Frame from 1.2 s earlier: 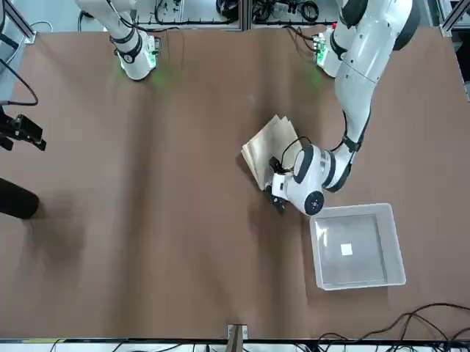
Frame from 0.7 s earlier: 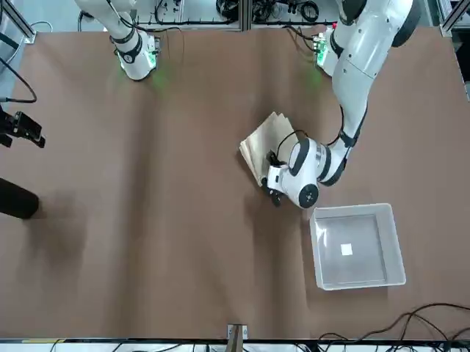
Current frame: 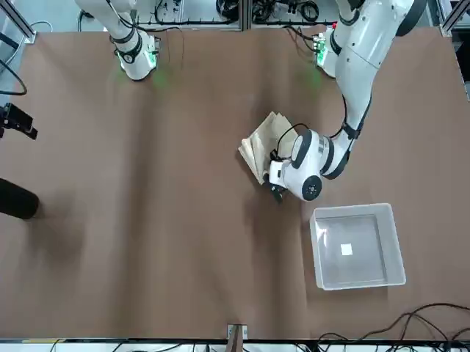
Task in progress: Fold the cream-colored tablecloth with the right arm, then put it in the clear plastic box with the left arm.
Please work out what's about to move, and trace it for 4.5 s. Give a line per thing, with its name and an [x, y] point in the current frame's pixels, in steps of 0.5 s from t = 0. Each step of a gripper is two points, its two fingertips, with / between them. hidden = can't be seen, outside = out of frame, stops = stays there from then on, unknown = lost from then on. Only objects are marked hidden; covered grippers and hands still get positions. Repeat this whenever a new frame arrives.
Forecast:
cream-colored tablecloth: [269, 148] [284, 157] [309, 170] [334, 183] [351, 205] [350, 222] [350, 238] [353, 253] stops
left gripper: [34, 138]/[1, 136] [34, 138]/[1, 136] [38, 146]/[5, 144] [44, 151]/[12, 148] [46, 147]/[15, 145] [45, 140]/[13, 139] stops
right gripper: [278, 198]/[267, 181] [293, 207]/[283, 187] [319, 219]/[307, 192] [353, 227]/[340, 194] [377, 244]/[364, 208] [371, 260]/[357, 225] [383, 270]/[362, 233] [429, 273]/[392, 237] [442, 224]/[406, 207] [443, 159]/[409, 157]

